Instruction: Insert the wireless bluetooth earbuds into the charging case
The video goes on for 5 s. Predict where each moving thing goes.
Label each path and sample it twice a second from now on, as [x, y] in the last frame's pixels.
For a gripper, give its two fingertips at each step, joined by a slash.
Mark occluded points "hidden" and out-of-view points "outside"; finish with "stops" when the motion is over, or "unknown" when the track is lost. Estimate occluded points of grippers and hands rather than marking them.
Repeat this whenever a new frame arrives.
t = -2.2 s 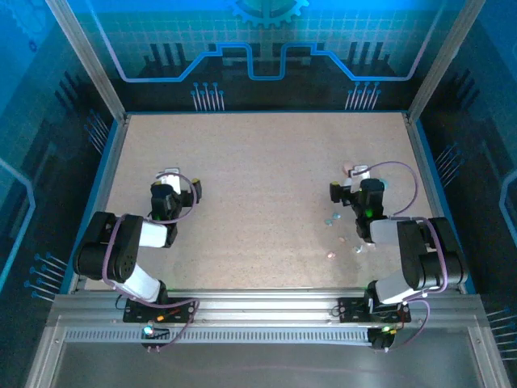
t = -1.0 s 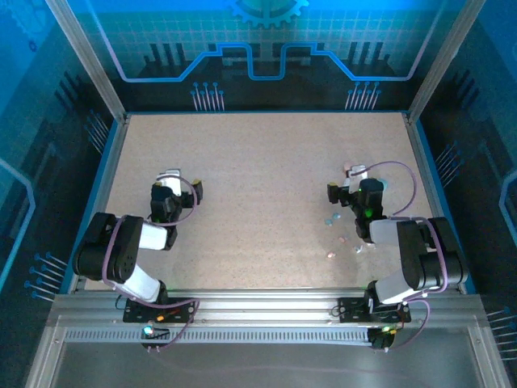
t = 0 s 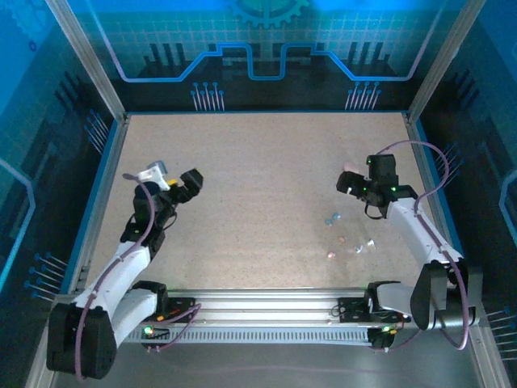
white charging case: [351, 185] [351, 185] [351, 185] [351, 185] [340, 188] [311, 196] [288, 215] [279, 226] hidden hidden hidden
robot's left gripper: [176, 180]/[196, 170] [228, 190]/[249, 189] [225, 190]/[248, 190] [223, 190]/[246, 190] [221, 190]/[245, 190] [216, 188]/[241, 186] [204, 186]/[230, 183] [201, 186]/[227, 183] stops
robot's right gripper: [344, 182]/[369, 191] [343, 181]/[365, 190] [342, 179]/[363, 186] [341, 183]/[360, 189] [342, 185]/[357, 189] [305, 197]/[320, 197] [277, 219]/[293, 216] [269, 228]/[288, 226] [266, 231]/[287, 224] [268, 238]/[283, 225] [267, 237]/[277, 227]

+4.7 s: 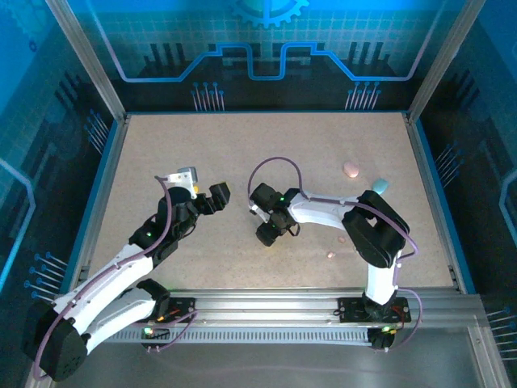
white charging case: hidden hidden hidden hidden [265, 192] [266, 191] [264, 185] [265, 182] [266, 181] [264, 183] [264, 185]
robot's left gripper: [197, 188]/[223, 184] [199, 189]/[224, 185] [223, 190]/[243, 191] [249, 190]/[259, 195] [258, 194]/[266, 199] [263, 195]/[265, 197] [261, 187]/[263, 189] [263, 183]/[265, 185] [264, 184]/[265, 186] [263, 186]/[266, 189] [265, 186]/[268, 190]
robot's right gripper: [267, 238]/[280, 225] [268, 236]/[277, 228] [271, 210]/[279, 200] [268, 203]/[273, 190] [266, 202]/[271, 188] [266, 203]/[274, 183] [273, 200]/[285, 175] [269, 192]/[277, 173] [267, 189]/[274, 172] [268, 189]/[272, 175] [268, 192]/[271, 179]

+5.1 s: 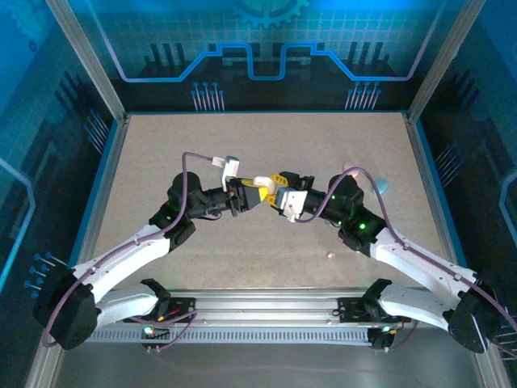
white charging case: [263, 185] [264, 185] [264, 186] [263, 186] [262, 185] [262, 184] [262, 183] [262, 184] [258, 185] [253, 188] [252, 190]
robot's left gripper: [265, 186]/[268, 189] [265, 187]/[268, 190] [266, 188]/[268, 191] [260, 190]/[262, 194] [263, 183]/[265, 188] [263, 183]/[265, 188] [263, 184]/[265, 189] [265, 186]/[267, 191] [259, 187]/[261, 193] [254, 191]/[257, 197] [253, 193]/[256, 199]
robot's right gripper: [268, 192]/[271, 179] [268, 192]/[271, 179] [268, 193]/[271, 180] [284, 173]/[297, 152] [277, 188]/[287, 175] [271, 183]/[282, 172] [270, 178]/[280, 167] [272, 174]/[284, 163] [346, 163]/[361, 167] [361, 223]/[371, 233] [365, 228]/[376, 239]

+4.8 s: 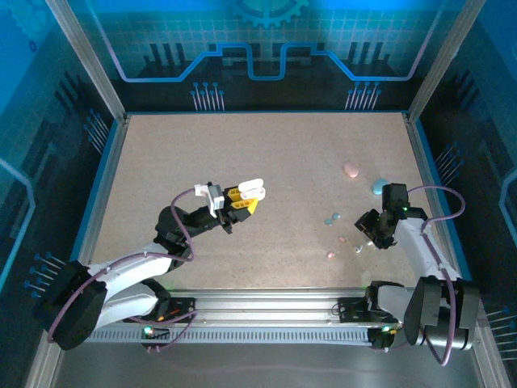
white charging case: [252, 190] [252, 191] [252, 192] [252, 193] [251, 194] [251, 194] [250, 194] [250, 194] [250, 194] [246, 193] [240, 191]
white earbud: [371, 243] [371, 243] [371, 243] [369, 245] [364, 251] [360, 256] [359, 257] [359, 257] [358, 256] [336, 247] [308, 236]
robot's left gripper: [254, 192]/[256, 198] [254, 194]/[256, 200] [254, 194]/[256, 200] [253, 195]/[256, 201] [252, 196]/[255, 202] [252, 196]/[255, 202] [252, 196]/[255, 202] [252, 196]/[255, 202] [252, 196]/[255, 202] [252, 196]/[255, 202] [243, 193]/[246, 198]
robot's right gripper: [360, 227]/[371, 238] [368, 225]/[380, 236] [367, 228]/[377, 241] [363, 236]/[372, 249] [365, 233]/[376, 245] [357, 240]/[367, 252] [360, 254]/[368, 264] [357, 255]/[364, 264] [357, 254]/[362, 259] [349, 247]/[354, 251] [309, 229]/[315, 229]

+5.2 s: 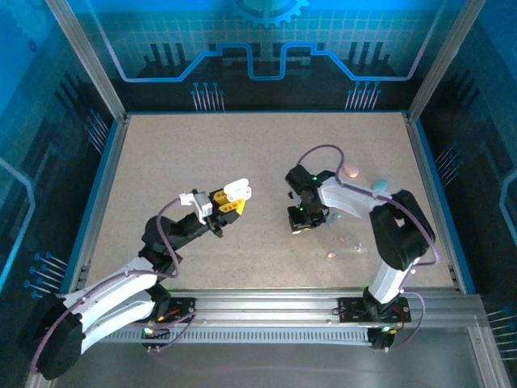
white earbud: [297, 231] [294, 233] [291, 234] [288, 235] stops
robot's right gripper: [297, 229]/[302, 228] [286, 234]/[293, 231] [283, 233]/[296, 233] [283, 232]/[294, 234] [280, 229]/[293, 229] [282, 229]/[295, 230] [278, 228]/[290, 228] [279, 228]/[292, 227] [283, 231]/[293, 232] stops

